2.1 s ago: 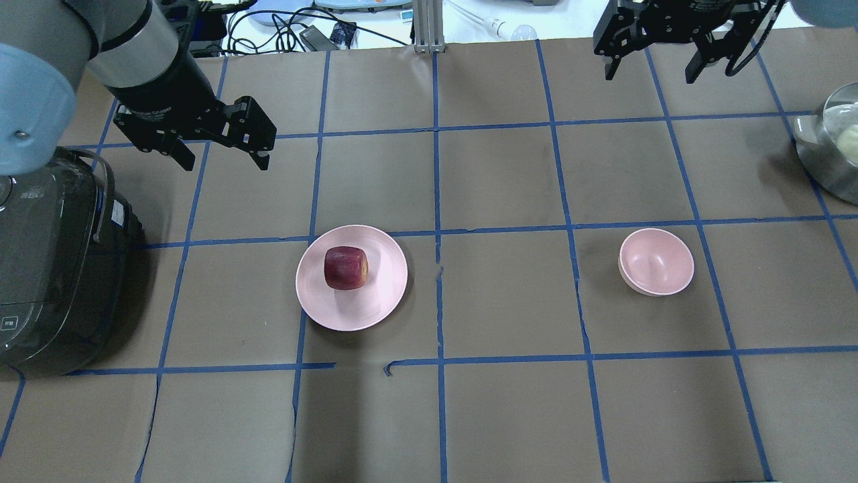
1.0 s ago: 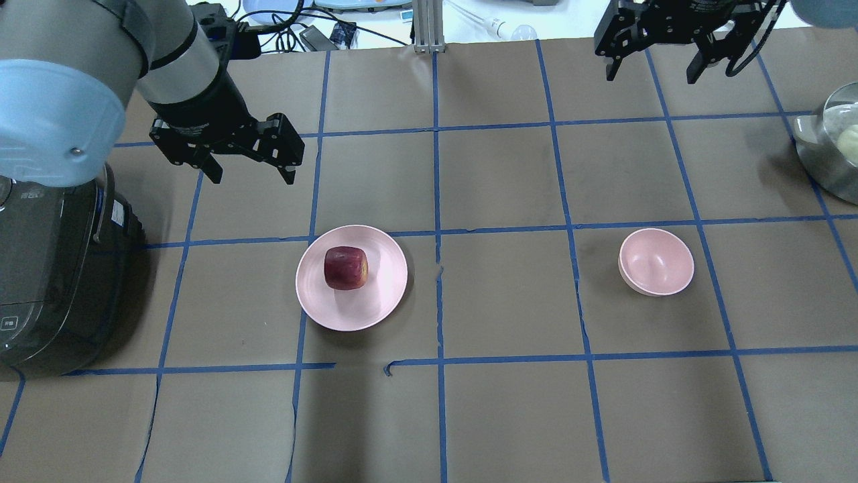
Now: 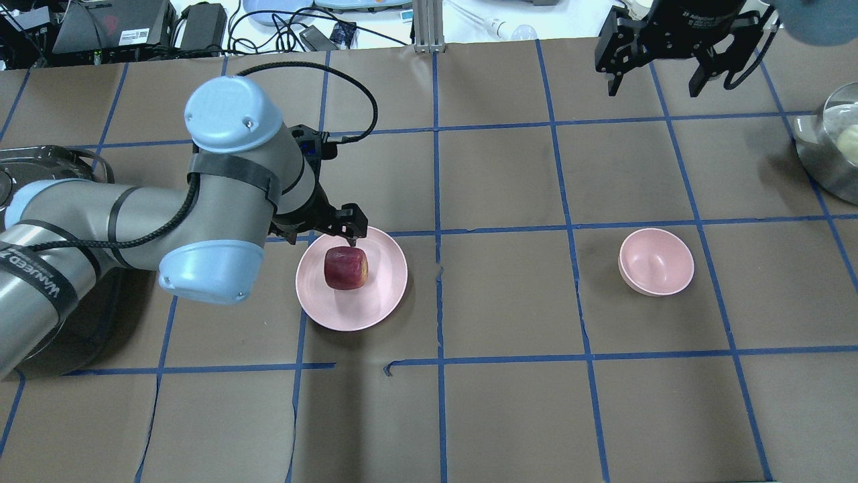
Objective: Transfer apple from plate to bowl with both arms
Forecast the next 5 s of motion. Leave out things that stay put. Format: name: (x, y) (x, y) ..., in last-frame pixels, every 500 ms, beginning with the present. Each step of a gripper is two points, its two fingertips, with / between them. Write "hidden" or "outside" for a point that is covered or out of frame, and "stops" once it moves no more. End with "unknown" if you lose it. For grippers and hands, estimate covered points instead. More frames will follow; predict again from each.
red apple: (346, 267) (346, 267) (345, 267) (345, 267) (344, 261) (342, 246) (340, 231) (340, 220) (344, 219) (348, 219) (370, 225)
small pink bowl: (656, 262) (656, 262) (656, 262) (656, 262) (648, 257) (628, 244) (608, 231) (585, 225) (556, 236) (528, 248) (513, 254)
robot's left gripper: (297, 238)/(352, 239) (311, 254)/(362, 256) (319, 262)/(367, 262) (323, 270)/(369, 270) (327, 267)/(363, 266) (326, 245)/(364, 246) (322, 225)/(362, 225) (323, 220)/(364, 220) (324, 221)/(365, 221) (327, 217)/(369, 217) (351, 227)/(391, 223)
robot's right gripper: (615, 88)/(689, 90) (608, 129)/(680, 133) (632, 159)/(701, 160) (694, 211)/(756, 211) (668, 261)/(705, 263) (676, 273)/(684, 274) (676, 244)/(679, 244) (588, 229)/(591, 230) (540, 254)/(544, 254) (562, 192)/(605, 192) (618, 106)/(689, 105)

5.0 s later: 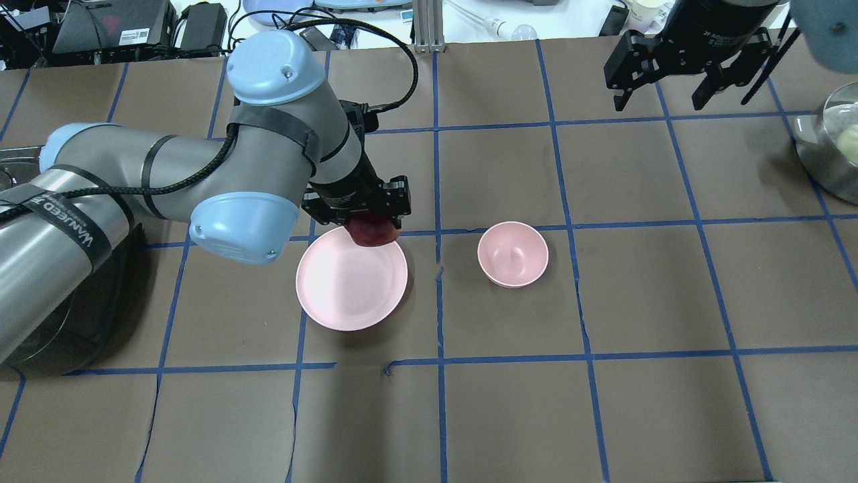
red apple: (371, 225) (434, 237) (498, 247) (504, 250) (510, 252) stops
robot's left gripper: (354, 228)/(394, 223) (427, 241)/(466, 227) (479, 255)/(515, 234) (503, 251)/(538, 231) (503, 257)/(538, 243) (498, 260)/(533, 248) (482, 243)/(533, 231) (415, 195)/(474, 190) (282, 156)/(348, 155) (234, 151)/(305, 152) (163, 146)/(234, 150)

